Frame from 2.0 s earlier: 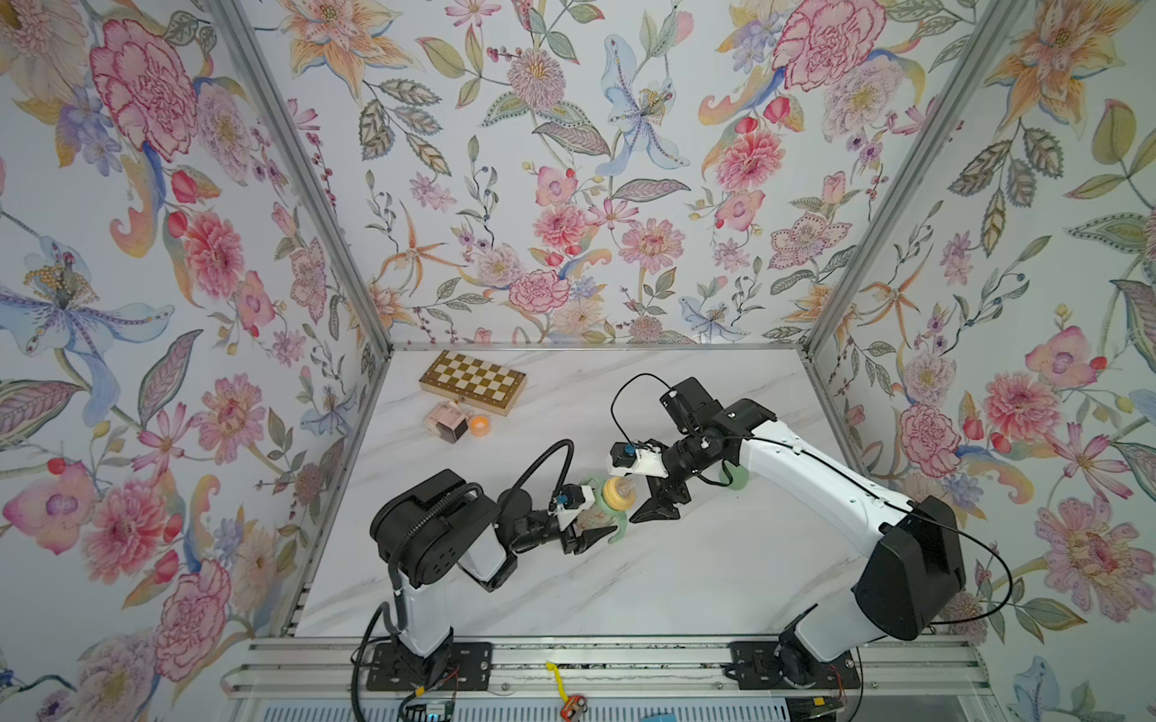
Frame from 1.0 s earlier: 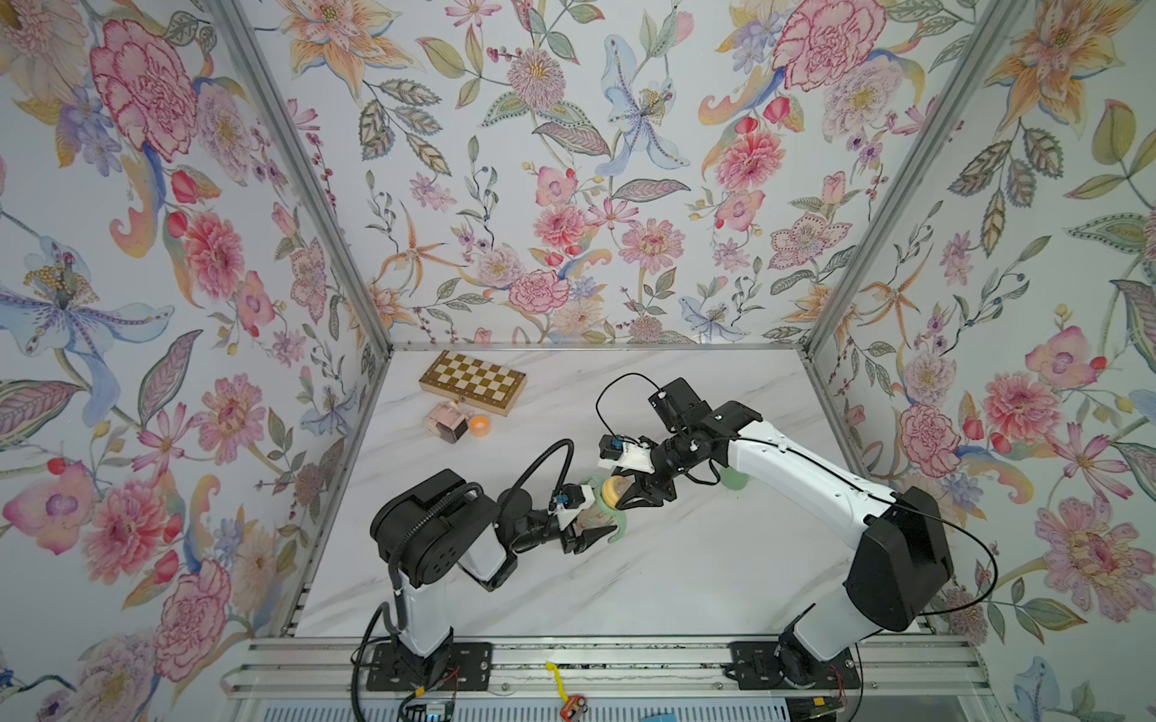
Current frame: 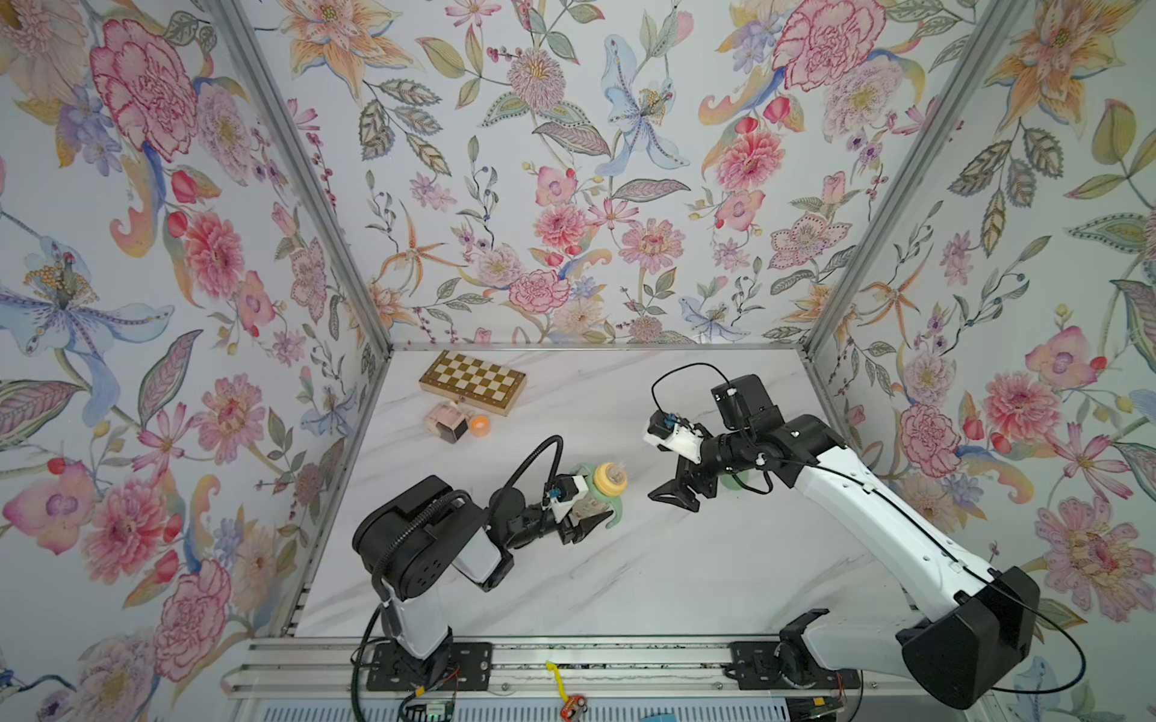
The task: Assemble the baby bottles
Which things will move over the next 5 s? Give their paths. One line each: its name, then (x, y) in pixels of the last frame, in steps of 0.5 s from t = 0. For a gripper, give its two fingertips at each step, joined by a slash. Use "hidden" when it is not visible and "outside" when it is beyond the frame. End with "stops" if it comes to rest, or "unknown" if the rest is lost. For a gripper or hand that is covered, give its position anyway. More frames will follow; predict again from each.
yellow collar with nipple: (612, 478) (614, 483) (614, 486) (606, 470) (609, 464) (622, 477) (625, 483) (622, 479) (608, 454) (625, 469) (633, 482)
robot's left gripper: (596, 480)/(611, 511) (601, 486)/(614, 519) (601, 488)/(614, 520) (590, 470)/(609, 500) (584, 462)/(605, 490) (615, 483)/(625, 516) (617, 488)/(626, 521) (618, 491)/(626, 524) (585, 448)/(608, 475) (600, 464)/(618, 496) (623, 487)/(631, 520)
robot's right gripper: (650, 493)/(660, 448) (632, 503)/(616, 455) (619, 503)/(605, 471) (601, 477)/(605, 454) (638, 404)/(664, 416) (658, 510)/(653, 461) (641, 509)/(628, 464) (633, 501)/(624, 471) (599, 450)/(619, 445) (653, 412)/(679, 402) (651, 509)/(642, 459)

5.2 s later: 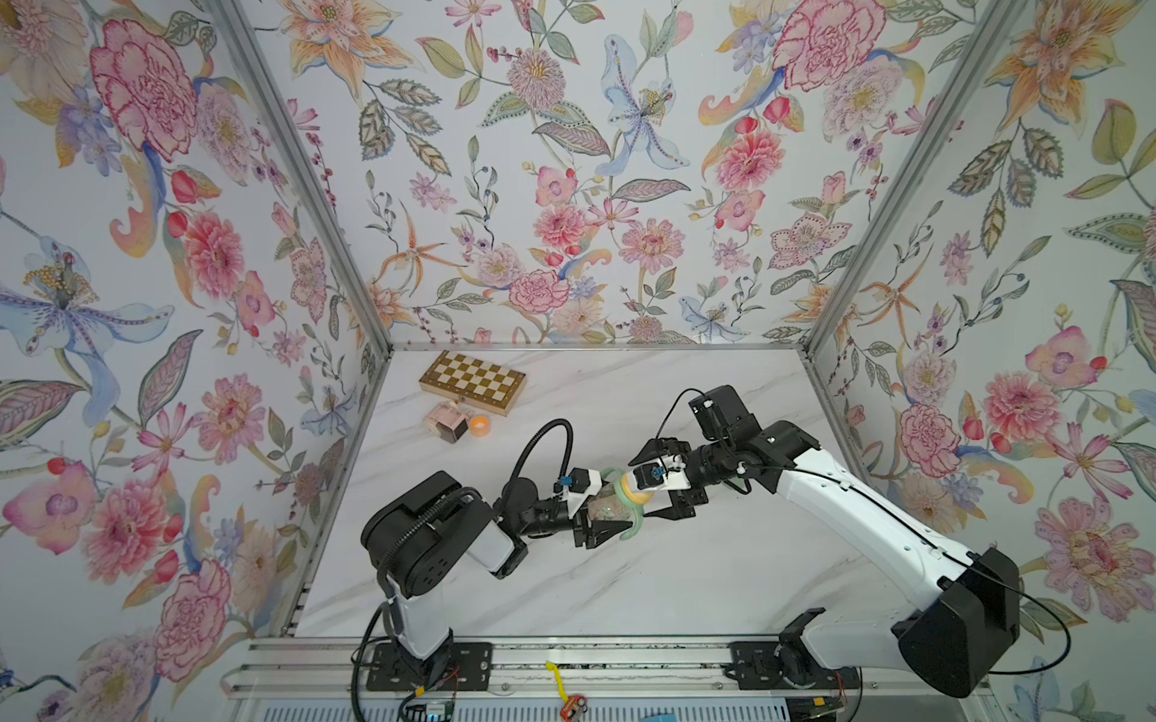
baby bottle with green handles: (612, 504) (614, 504) (603, 490) (596, 480) (608, 491) (610, 499) (607, 500) (601, 496) (583, 469) (601, 484) (603, 488)
yellow collar with nipple: (634, 487) (636, 487) (622, 471) (614, 459) (629, 473) (632, 482) (630, 484) (625, 480) (600, 446) (623, 464) (625, 470)
robot's left gripper: (623, 490)/(631, 523) (624, 491)/(631, 524) (596, 449)/(618, 479) (585, 457)/(607, 486) (618, 479)/(627, 511) (622, 487)/(628, 519) (623, 489)/(628, 521) (612, 475)/(623, 508) (575, 446)/(598, 472) (605, 461)/(620, 496) (619, 477)/(627, 513)
robot's right gripper: (645, 513)/(632, 465) (640, 506)/(629, 471) (609, 451)/(621, 435) (647, 385)/(673, 396) (660, 502)/(654, 447) (645, 493)/(630, 450) (640, 502)/(626, 472) (628, 492)/(622, 461) (610, 409)/(627, 424) (654, 484)/(662, 437) (648, 491)/(635, 446)

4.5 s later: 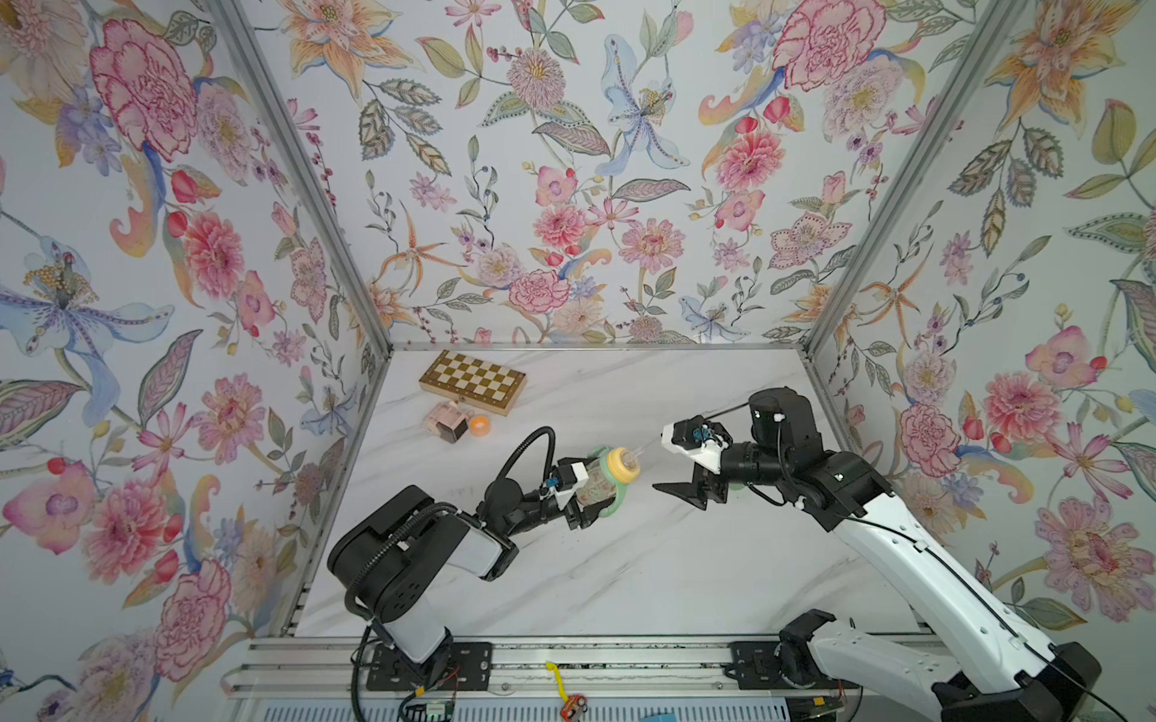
yellow collar with nipple: (623, 464) (625, 470) (627, 477) (624, 477) (604, 451) (603, 447) (620, 453) stops
green dome cap: (733, 473) hidden hidden hidden (733, 473) (733, 473) (733, 473) (733, 473) (733, 462) (718, 437) (660, 427)
robot's left gripper: (605, 461)/(620, 496) (619, 477)/(627, 513) (621, 479)/(628, 514) (621, 478)/(628, 513) (574, 441)/(599, 466) (580, 447)/(604, 474) (605, 452)/(624, 484) stops
robot's right gripper: (654, 484)/(663, 437) (648, 491)/(635, 446) (640, 497)/(623, 465) (641, 496)/(627, 468) (602, 419)/(612, 414) (666, 381)/(688, 393) (725, 463)/(757, 475) (720, 475)/(751, 485) (724, 470)/(746, 476) (712, 420)/(731, 424) (650, 427)/(660, 424)

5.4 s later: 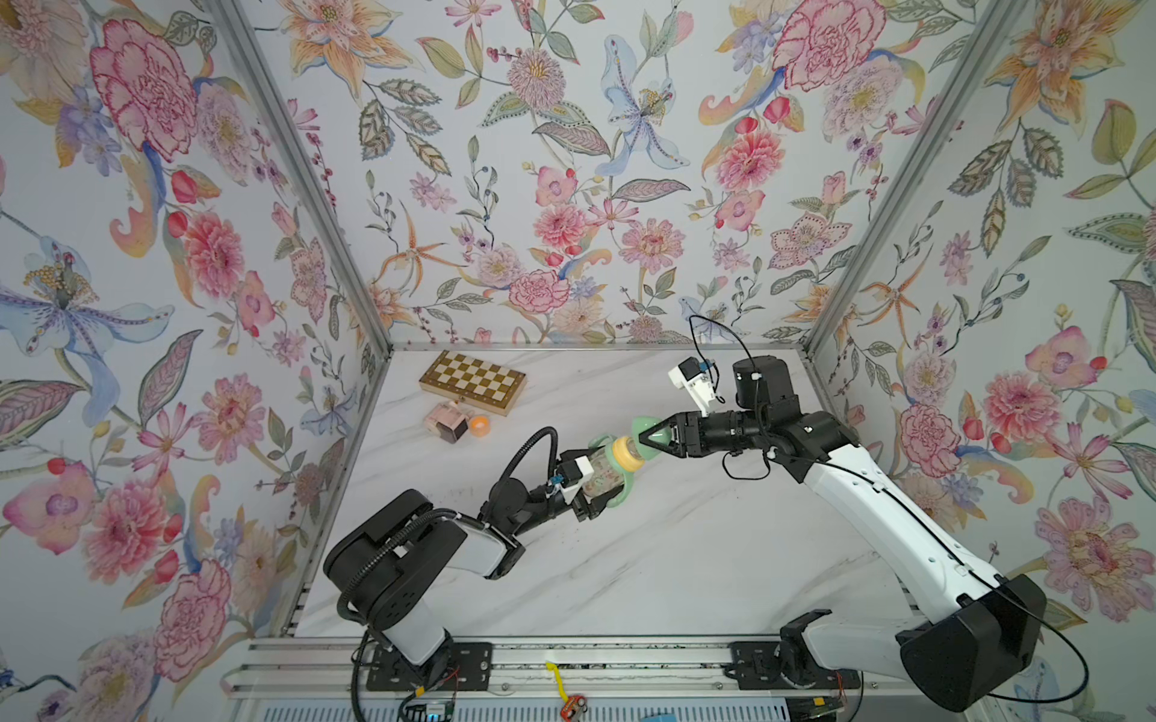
green dome cap: (648, 437) (644, 443) (643, 447) (642, 449) (642, 452) (641, 453) (638, 453) (635, 453) (630, 455) (621, 464) (621, 466)
robot's right gripper: (641, 438)/(651, 436) (636, 446)/(646, 442) (638, 454)/(649, 449) (634, 459)/(646, 452) (627, 462)/(640, 453) (630, 458)/(642, 452) (627, 462)/(637, 456) (623, 459)/(636, 455) (613, 462)/(626, 457) (604, 470)/(618, 466) (606, 472)/(622, 467)

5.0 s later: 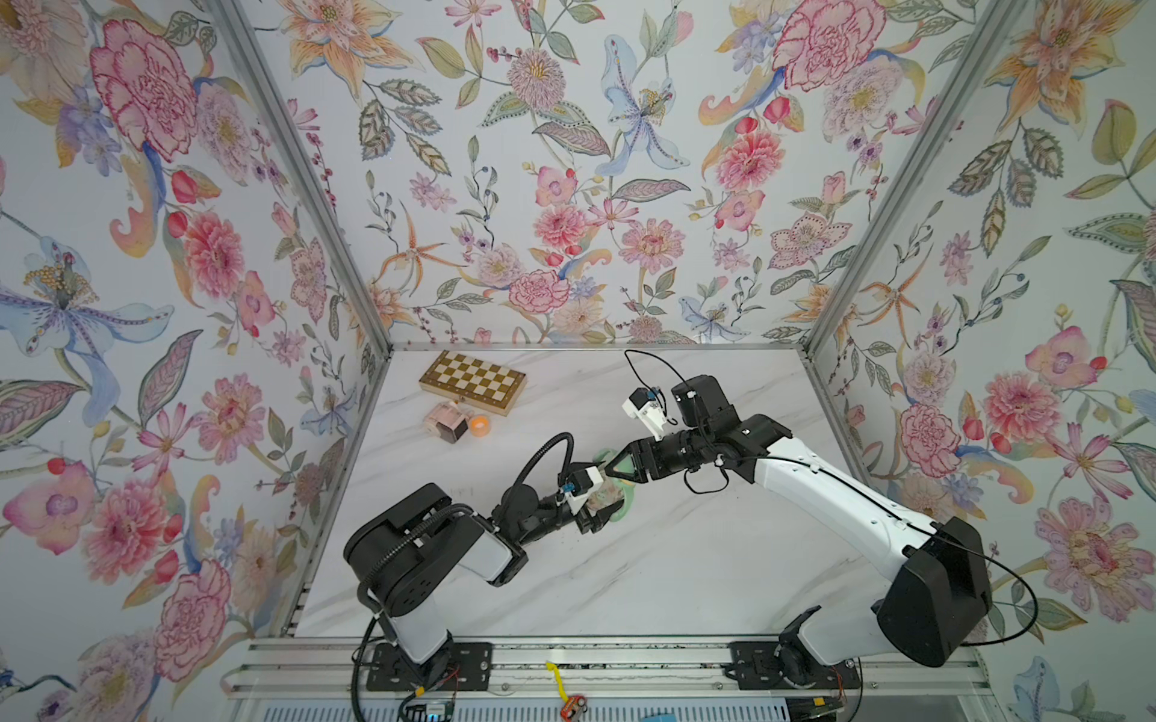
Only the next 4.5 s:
baby bottle with green handles: (609, 493) (617, 516) (611, 519) (603, 523) (593, 521) stops
green dome cap: (621, 466) (625, 482) (622, 491) (614, 502) (596, 502) hidden hidden (589, 502) stops
robot's left gripper: (612, 464)/(630, 498) (619, 484)/(642, 528) (601, 492)/(627, 531) (582, 503)/(610, 540) (562, 496)/(596, 530) (551, 492)/(586, 525) (546, 492)/(583, 527) (407, 386)/(463, 380) (407, 465)/(457, 460) (416, 443)/(466, 442)
robot's right gripper: (606, 472)/(622, 467) (608, 489)/(630, 483) (606, 498)/(631, 489) (601, 508)/(626, 499) (581, 510)/(606, 499) (573, 507)/(601, 497) (565, 511)/(607, 497) (724, 403)/(776, 408) (727, 467)/(773, 464) (742, 440)/(789, 444)

